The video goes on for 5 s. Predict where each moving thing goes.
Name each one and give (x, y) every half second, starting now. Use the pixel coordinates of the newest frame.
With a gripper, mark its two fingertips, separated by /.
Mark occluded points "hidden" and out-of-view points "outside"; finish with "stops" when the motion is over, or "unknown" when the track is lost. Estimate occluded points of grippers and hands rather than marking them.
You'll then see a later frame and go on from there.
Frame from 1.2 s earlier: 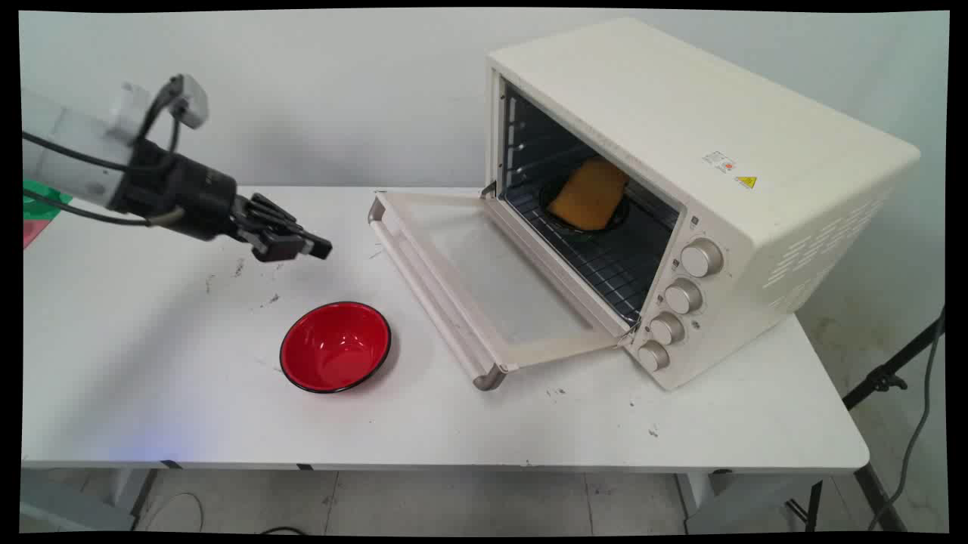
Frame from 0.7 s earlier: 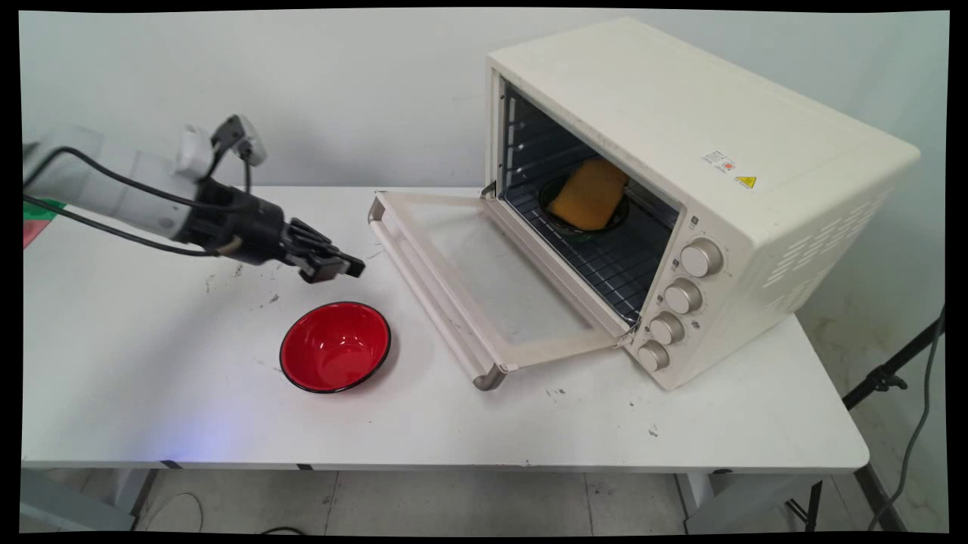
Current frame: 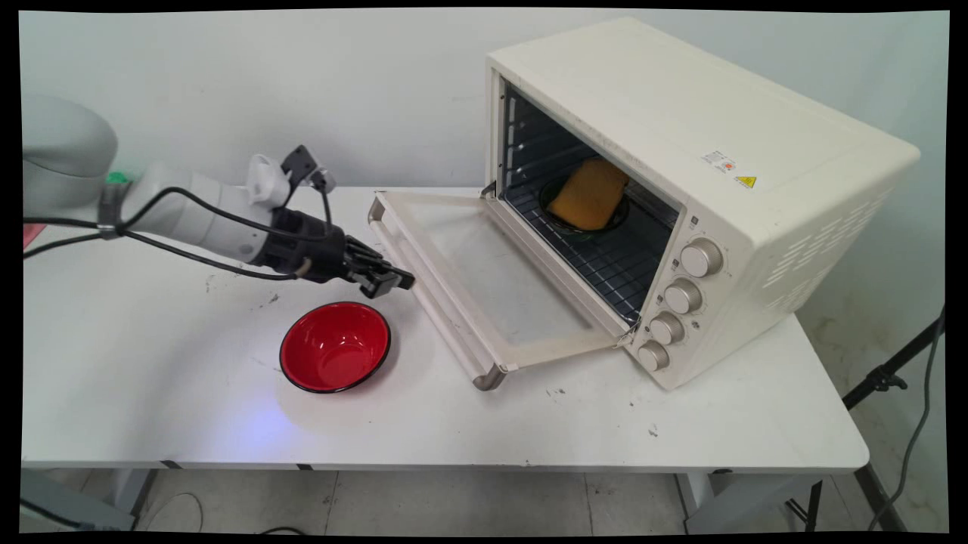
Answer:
glass oven door: (490, 275) (490, 276) (491, 274) (494, 269) (499, 262) (506, 252) (515, 241) (526, 231) (541, 217) (549, 212) (557, 207)
black robot gripper: (408, 284)/(413, 278) (428, 285)/(431, 279) (439, 285)/(442, 279) (446, 273)/(449, 267) (450, 256)/(453, 250) (455, 233)/(459, 227) (464, 209)/(468, 203) (478, 187)/(482, 181) (498, 159)/(503, 153) (505, 131)/(508, 125) (507, 107)/(510, 101)

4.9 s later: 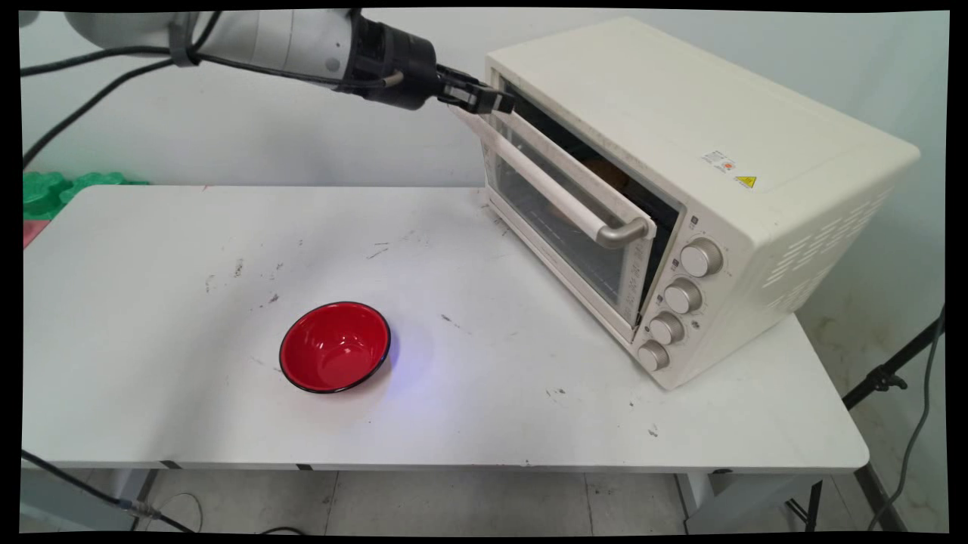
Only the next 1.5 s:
black robot gripper: (510, 106)/(513, 100) (490, 113)/(493, 107) (479, 132)/(484, 126) (485, 147)/(490, 141)

